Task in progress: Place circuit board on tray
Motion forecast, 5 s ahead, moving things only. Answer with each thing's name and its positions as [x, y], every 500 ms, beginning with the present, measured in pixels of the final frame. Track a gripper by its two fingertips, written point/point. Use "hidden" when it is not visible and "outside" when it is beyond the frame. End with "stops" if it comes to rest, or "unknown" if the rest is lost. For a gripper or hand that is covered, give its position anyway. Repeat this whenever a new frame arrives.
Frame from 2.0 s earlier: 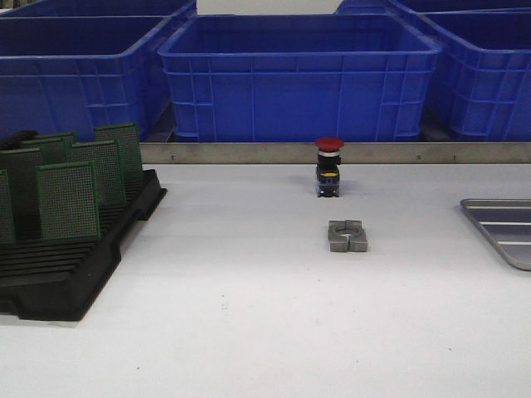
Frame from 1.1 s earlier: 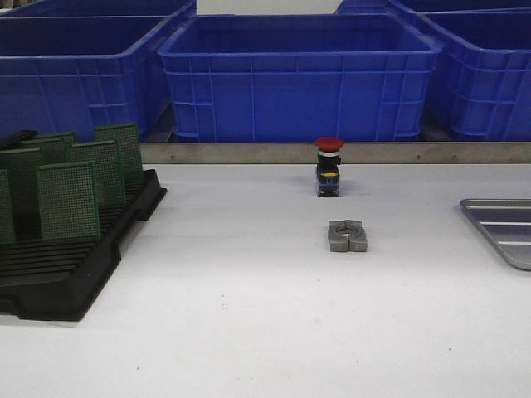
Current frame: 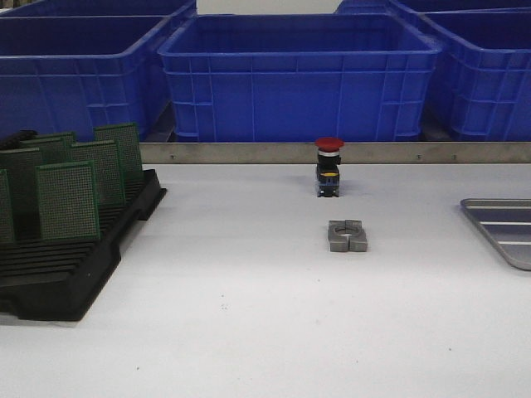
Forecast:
green perforated circuit board: [68, 201] [68, 201] [68, 201] [68, 201] [68, 201] [68, 201] [67, 202] [65, 202] [90, 174] [122, 138] [216, 90]
robot's left gripper: outside outside outside [43, 126]/[20, 160] [63, 162]/[43, 197] [71, 191]/[52, 225] [71, 202]/[55, 231] [64, 216]/[61, 222] [66, 201]/[65, 202] [78, 149]/[78, 150] [226, 116]/[225, 116]

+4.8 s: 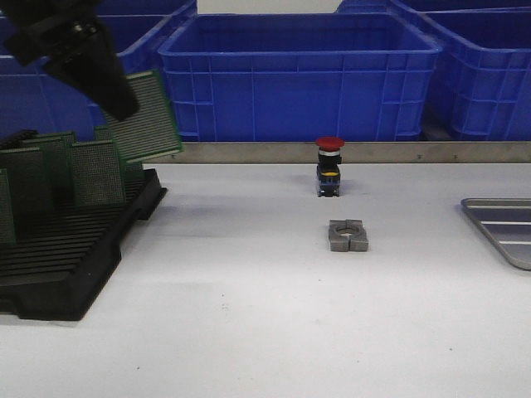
green perforated circuit board: [141, 117] [329, 49] [343, 46] [343, 46] [343, 46] [343, 46] [343, 46] [343, 46] [343, 46] [341, 46] [348, 45]
robot's left gripper: [142, 133]/[142, 134] [333, 76]/[333, 76] [348, 75]/[348, 75] [348, 75]/[348, 75] [348, 75]/[348, 75] [348, 75]/[348, 75] [348, 75]/[348, 75] [348, 75]/[348, 75] [348, 75]/[348, 75] [348, 75]/[348, 75] [343, 72]/[354, 76]
robot's right gripper: outside outside outside outside outside outside outside [425, 15]/[433, 20] [348, 63]/[357, 67] [346, 64]/[349, 65] [346, 64]/[347, 64]

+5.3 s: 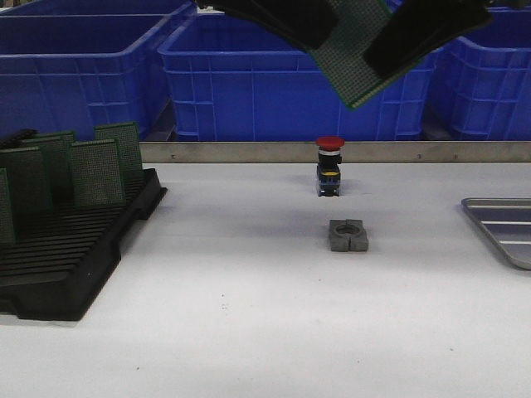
green perforated circuit board: [363, 44] [456, 95] [529, 150] [526, 210] [520, 221] [518, 227] [515, 232] stops
robot's left gripper: [343, 71]/[356, 76] [343, 71]/[356, 76] [343, 71]/[356, 76] [343, 71]/[356, 76] [343, 71]/[356, 76] [343, 71]/[356, 76] [294, 43]/[299, 54] [119, 63]/[107, 89] [88, 118]/[75, 142] [98, 144]/[87, 169] [102, 165]/[92, 191]
robot's right gripper: [372, 63]/[373, 63] outside outside [529, 224]/[529, 224] [521, 214]/outside [516, 202]/outside stops

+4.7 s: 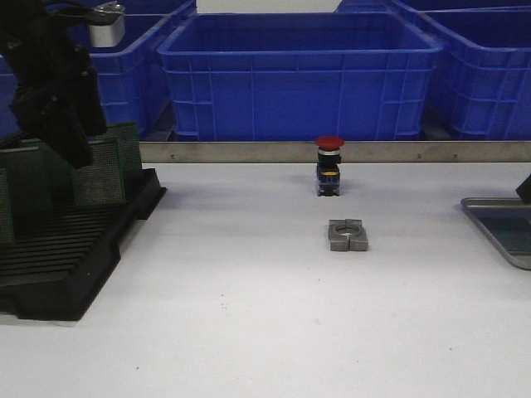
green perforated circuit board: [97, 173] [97, 173] [93, 174] [117, 144] [141, 113] [164, 83] [303, 57] [351, 56] stops
robot's left gripper: [100, 146]/[90, 172] [102, 167]/[92, 192] [94, 182]/[93, 184] [92, 178]/[91, 179] [107, 147]/[107, 147] [172, 91]/[172, 91] [354, 79]/[354, 79] [367, 81]/[367, 81] stops
robot's right gripper: [517, 202]/outside [517, 202]/outside [517, 202]/outside [517, 202]/outside [517, 202]/outside [517, 202]/outside [514, 198]/outside [503, 89]/[520, 120] outside [414, 17]/[415, 25] [390, 30]/[390, 40]

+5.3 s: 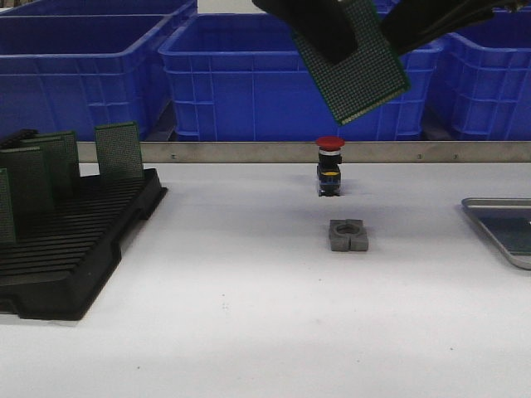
green perforated circuit board: [350, 56] [350, 56] [350, 58] [361, 68] [373, 77] [438, 122] [504, 168] [529, 195] [527, 211] [518, 230] [518, 238]
robot's left gripper: [367, 81]/[367, 81] [367, 81]/[367, 81] [367, 81]/[367, 82] [361, 75]/[376, 87] [359, 73]/[378, 89] [359, 74]/[378, 89] [359, 74]/[378, 90] [359, 74]/[378, 90] [359, 74]/[378, 90] [359, 74]/[378, 90] [367, 70]/[388, 84]
robot's right gripper: [380, 41]/[381, 50] [361, 82]/[364, 89] [359, 82]/[359, 83] [358, 82]/[359, 82] [381, 99]/[381, 99] [505, 82]/[505, 83] outside outside outside [525, 208]/outside [520, 188]/outside

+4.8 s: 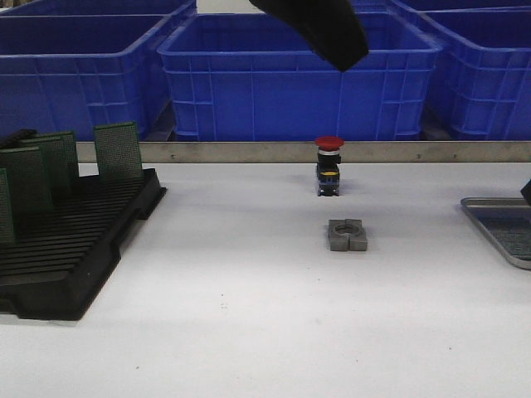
robot's left gripper: [359, 74]/[378, 90] [363, 28]/[395, 35] outside outside outside outside outside outside outside outside outside
robot's right gripper: [522, 202]/outside [508, 131]/outside outside outside outside outside outside stops

